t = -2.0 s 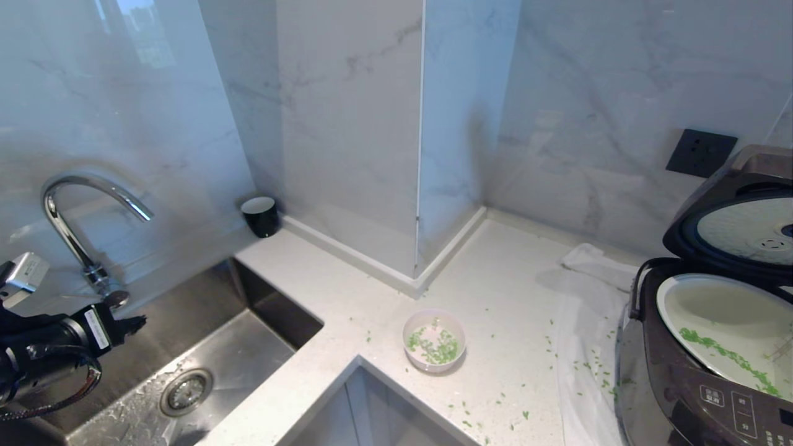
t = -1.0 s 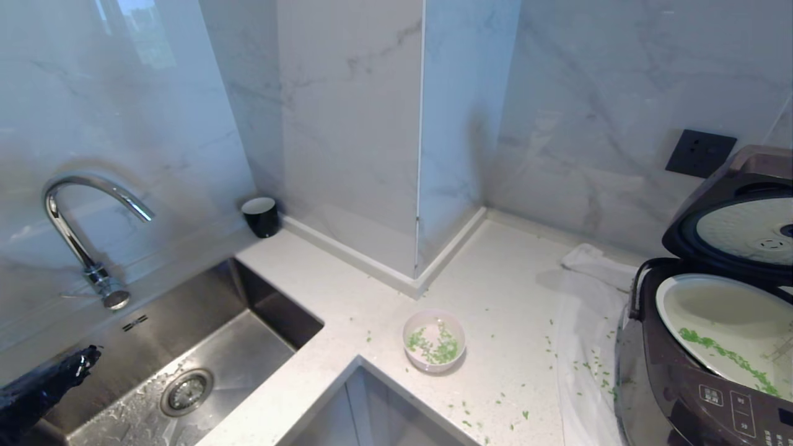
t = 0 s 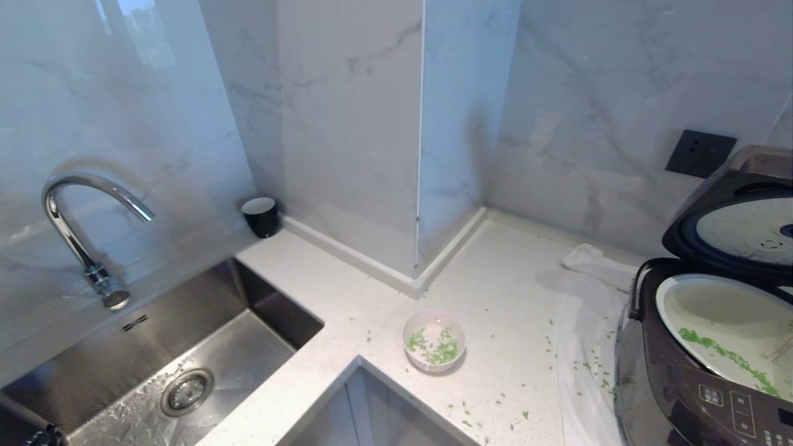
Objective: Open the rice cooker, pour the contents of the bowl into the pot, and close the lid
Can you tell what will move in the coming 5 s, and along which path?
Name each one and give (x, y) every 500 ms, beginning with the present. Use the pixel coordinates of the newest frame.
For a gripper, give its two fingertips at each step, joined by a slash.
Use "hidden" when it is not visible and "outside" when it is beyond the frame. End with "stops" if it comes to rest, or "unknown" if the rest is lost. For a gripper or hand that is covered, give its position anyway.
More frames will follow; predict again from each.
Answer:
small pink bowl: (434, 342) (434, 342) (434, 342) (434, 342) (434, 342) (433, 335) (424, 332) (347, 339) (222, 373) (200, 385) (172, 430)
rice cooker lid: (758, 217) (758, 217) (758, 217) (758, 217) (758, 217) (754, 212) (743, 206) (639, 182) (478, 167) (453, 170) (466, 188)
robot's left gripper: (47, 442)/(50, 443) outside outside stops

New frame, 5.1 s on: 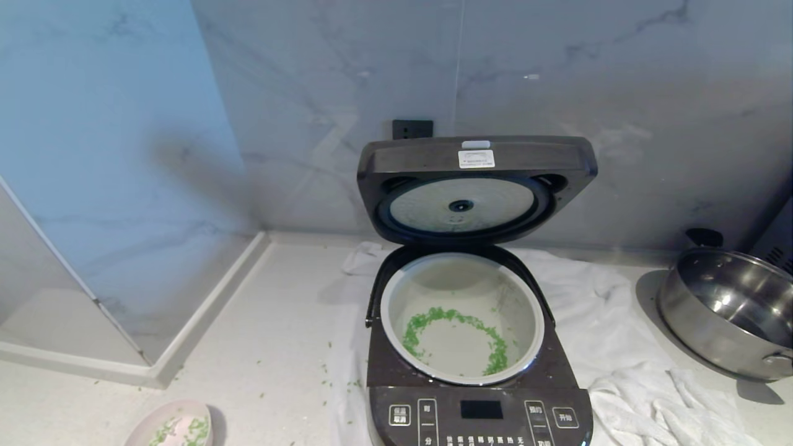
small pink bowl: (167, 437) (171, 434) (176, 420) (180, 416) stops
robot's left gripper: outside outside outside outside (8, 429)/(11, 429) (96, 388)/(99, 387) (118, 443)/(121, 442) (118, 438)/(163, 422) (119, 437)/(184, 411) (106, 442)/(177, 409) (113, 444)/(184, 411)

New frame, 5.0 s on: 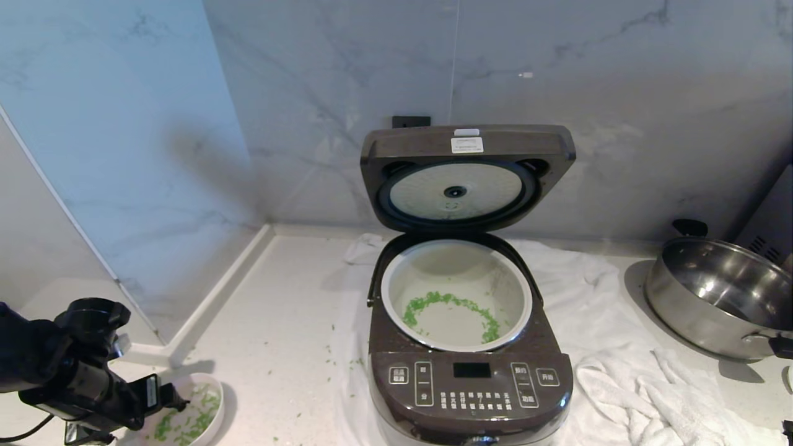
small pink bowl: (182, 413) (182, 412) (182, 411) (183, 410) (195, 402) (209, 389) (228, 364) (248, 334) (259, 310) (271, 301) (281, 278)
robot's left gripper: (113, 444)/(184, 411) outside/(178, 425) (149, 442)/(151, 441) (154, 436)/(156, 435) (160, 430)/(162, 429) (173, 410)/(175, 409) (191, 382)/(193, 381) (210, 349)/(212, 348) (223, 324)/(225, 324) (236, 317)/(238, 316) (249, 296)/(251, 296)

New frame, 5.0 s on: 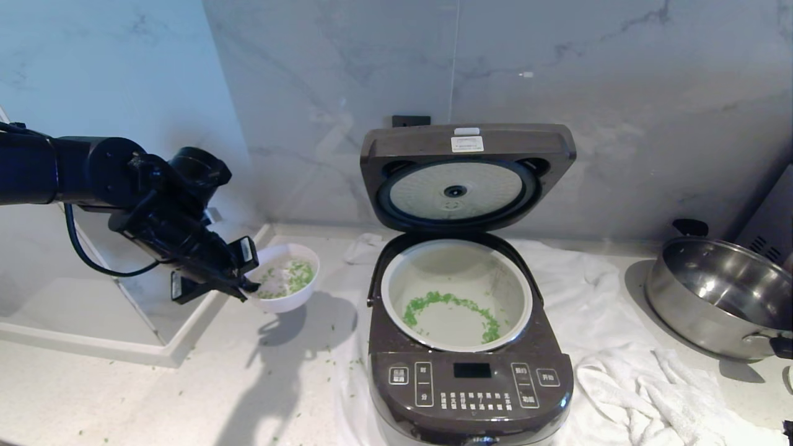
small pink bowl: (281, 278) (295, 276) (309, 275) (322, 274) (323, 273) (324, 272) (325, 272) stops
rice cooker lid: (461, 180) (461, 180) (461, 180) (461, 180) (461, 180) (461, 180) (461, 178) (461, 176) (460, 169) (458, 160) (456, 156)
robot's left gripper: (249, 296)/(251, 296) (264, 285)/(266, 285) (280, 286)/(282, 286) (288, 290)/(290, 289) stops
robot's right gripper: outside outside outside outside (722, 235)/(723, 235) (575, 232)/(576, 232) (539, 203)/(540, 204) (533, 177)/(534, 178) (536, 157)/(537, 157) (534, 143)/(535, 143) (535, 135)/(536, 136)

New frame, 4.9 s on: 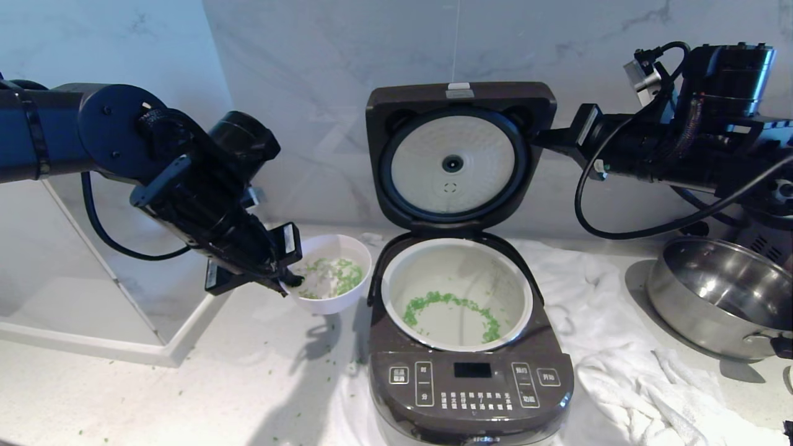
small pink bowl: (331, 274) (330, 275) (329, 276) (327, 279) (323, 285) (322, 283) (321, 282) (322, 282) (331, 279) (360, 267) (389, 267)
robot's left gripper: (292, 291)/(294, 290) (292, 290)/(293, 289) (291, 290)/(293, 290) (288, 297)/(290, 296) (283, 303)/(285, 303) (282, 302)/(284, 301) (281, 301)/(283, 300) (279, 299)/(281, 298) (288, 297)/(290, 297) (318, 278)/(319, 277) (356, 279)/(357, 278)
robot's right gripper: (535, 137)/(535, 138) (536, 133)/(537, 134) (541, 132)/(542, 133) (590, 159)/(590, 159) (786, 238)/(787, 237) outside outside outside outside stops

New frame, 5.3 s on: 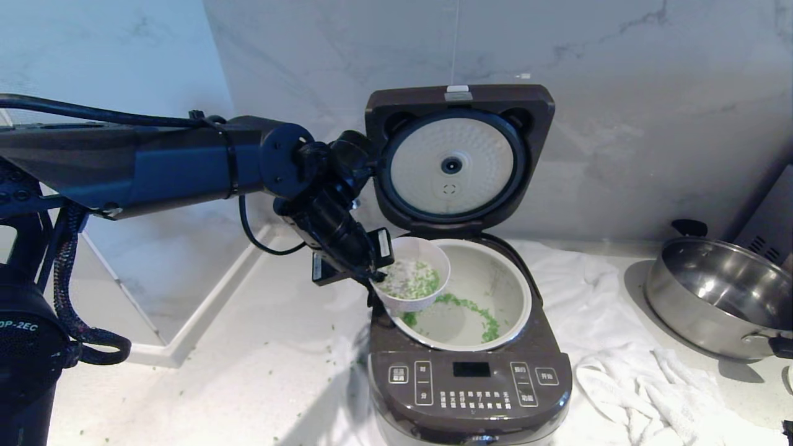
small pink bowl: (410, 274) (441, 278) (455, 278) (457, 269) (458, 261) (461, 257) (468, 224) (471, 219) stops
robot's left gripper: (376, 284)/(378, 284) (409, 292)/(410, 291) (422, 291)/(423, 291) (427, 285)/(429, 284) (428, 269)/(429, 268) (433, 265)/(435, 265) (445, 227)/(446, 227) (448, 220)/(449, 220) stops

